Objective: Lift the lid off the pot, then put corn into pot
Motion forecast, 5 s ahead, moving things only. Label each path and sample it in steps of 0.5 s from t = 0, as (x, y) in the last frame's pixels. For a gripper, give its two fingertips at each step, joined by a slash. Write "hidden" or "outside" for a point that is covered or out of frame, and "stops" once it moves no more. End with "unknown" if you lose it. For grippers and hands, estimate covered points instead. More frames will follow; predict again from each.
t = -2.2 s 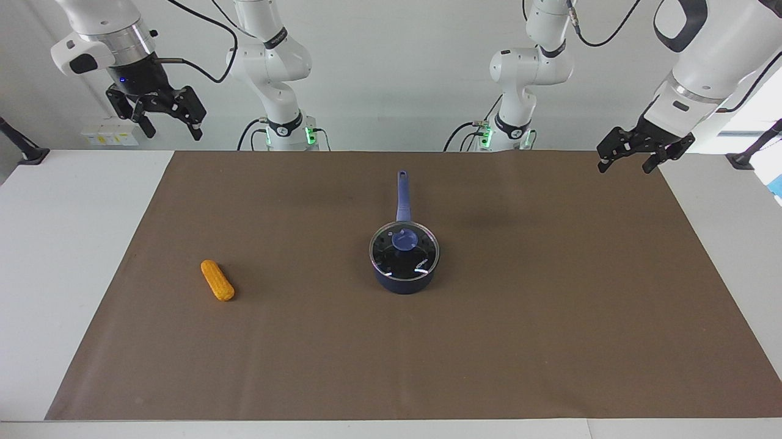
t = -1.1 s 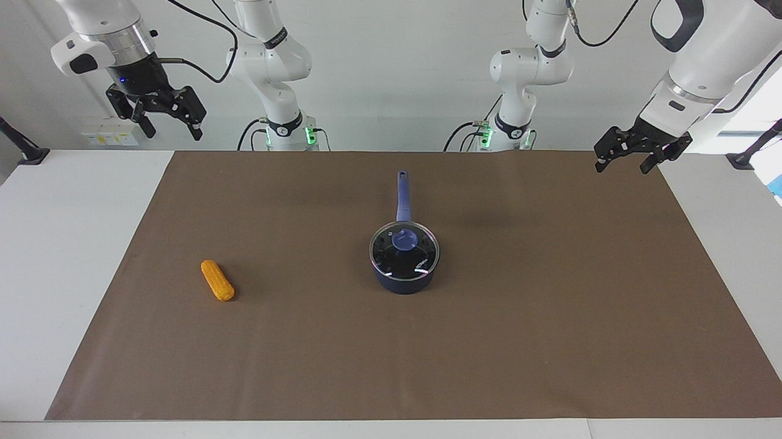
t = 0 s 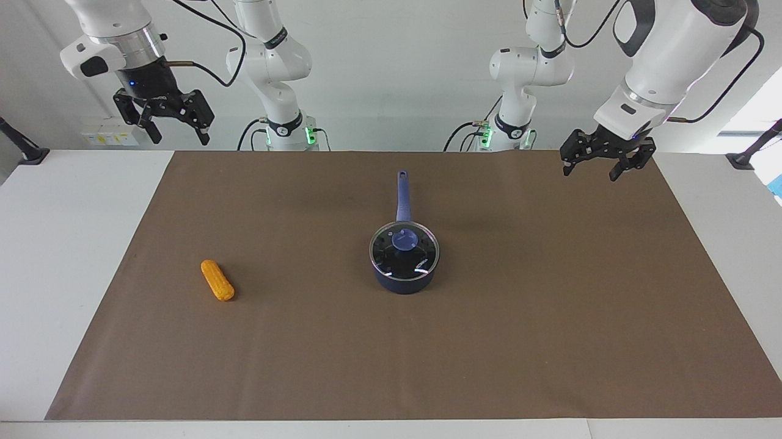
yellow corn cob: (217, 280) (217, 280) (217, 280) (217, 280) (217, 280) (217, 282) (216, 285) (213, 285) (213, 279) (215, 275) (224, 260)
glass lid with blue knob: (404, 250) (404, 250) (404, 250) (404, 250) (404, 250) (404, 250) (404, 250) (404, 250) (404, 250) (410, 248) (444, 244)
robot's left gripper: (569, 173)/(612, 177) (532, 180)/(574, 185) (473, 197)/(513, 200) (428, 218)/(465, 218) (407, 223)/(443, 224) (389, 234)/(424, 235) (386, 247)/(422, 246) (389, 245)/(425, 245) (389, 244)/(419, 244) (393, 243)/(417, 243) (424, 234)/(451, 233)
robot's right gripper: (159, 141)/(204, 142) (165, 201)/(210, 201) (177, 268)/(220, 260) (185, 282)/(223, 268) (195, 289)/(230, 273) (199, 290)/(232, 274) (210, 287)/(224, 281) (203, 288)/(219, 283) (210, 280)/(225, 275) (210, 279)/(225, 274) (208, 261)/(224, 257)

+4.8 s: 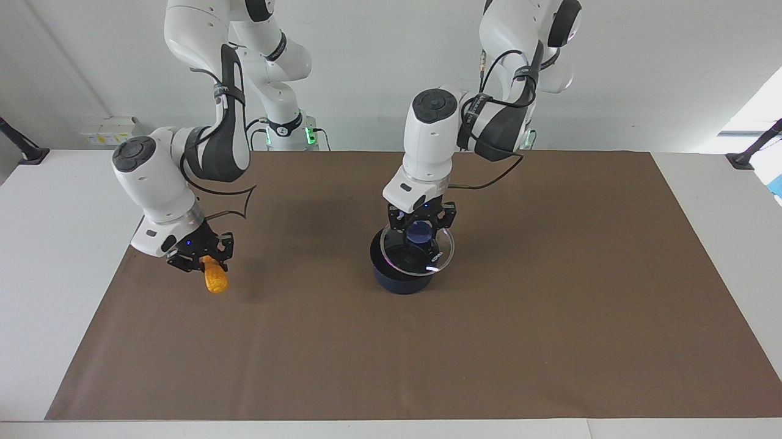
yellow corn cob: (214, 272) (237, 244) (314, 233) (375, 240) (400, 251) (403, 257) (408, 257) (407, 259) (401, 261) stops
glass lid with blue knob: (417, 246) (481, 241) (550, 238) (577, 234) (599, 246) (585, 254) stops
robot's left gripper: (405, 238)/(431, 237) (469, 232)/(497, 232) (547, 230)/(575, 234) (570, 224)/(597, 231) (592, 238)/(618, 245) (579, 245)/(603, 252) (577, 247)/(611, 256) (588, 251)/(624, 261) (605, 239)/(645, 245) (596, 218)/(636, 217) (608, 181)/(649, 180)
robot's right gripper: (209, 275)/(224, 270) (231, 245)/(247, 242) (307, 233)/(322, 232) (368, 239)/(383, 239) (391, 250)/(405, 249) (395, 257)/(409, 256) (401, 257)/(414, 256) (399, 260)/(412, 259) (391, 262)/(415, 259) (373, 249)/(412, 246) (293, 206)/(336, 204)

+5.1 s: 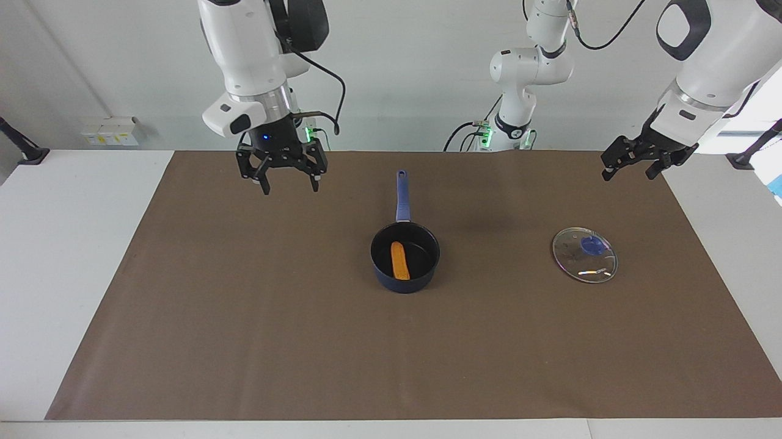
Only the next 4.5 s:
robot's right gripper: (268, 191)/(313, 188) (213, 155)/(258, 154) (189, 149)/(232, 149) (184, 146)/(228, 146) (168, 139)/(213, 138) stops

